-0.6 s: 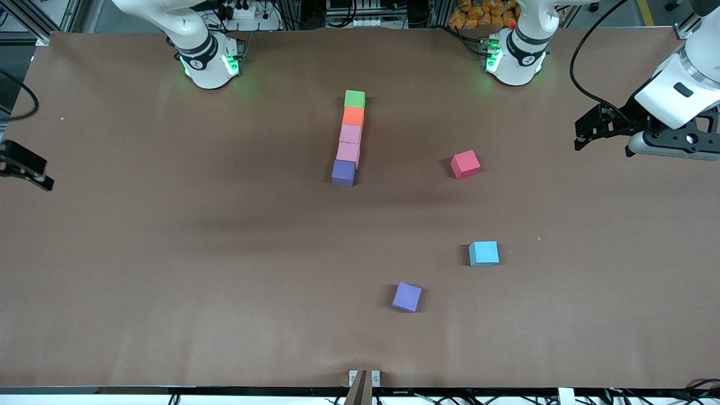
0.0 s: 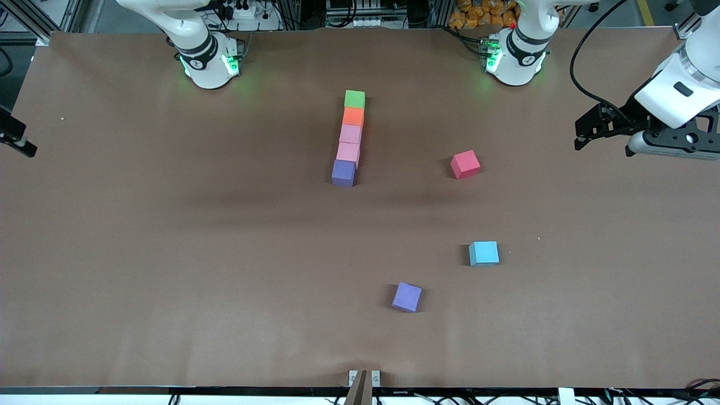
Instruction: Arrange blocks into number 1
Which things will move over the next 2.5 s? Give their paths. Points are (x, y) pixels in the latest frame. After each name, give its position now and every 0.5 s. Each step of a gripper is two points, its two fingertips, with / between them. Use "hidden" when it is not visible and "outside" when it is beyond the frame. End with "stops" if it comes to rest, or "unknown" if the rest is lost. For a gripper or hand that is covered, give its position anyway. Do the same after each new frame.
robot's right gripper: outside/(35, 155) (3, 152)/(54, 146) (10, 150)/(60, 144) (26, 143)/(74, 139) (34, 141)/(80, 137) (39, 143)/(84, 140)

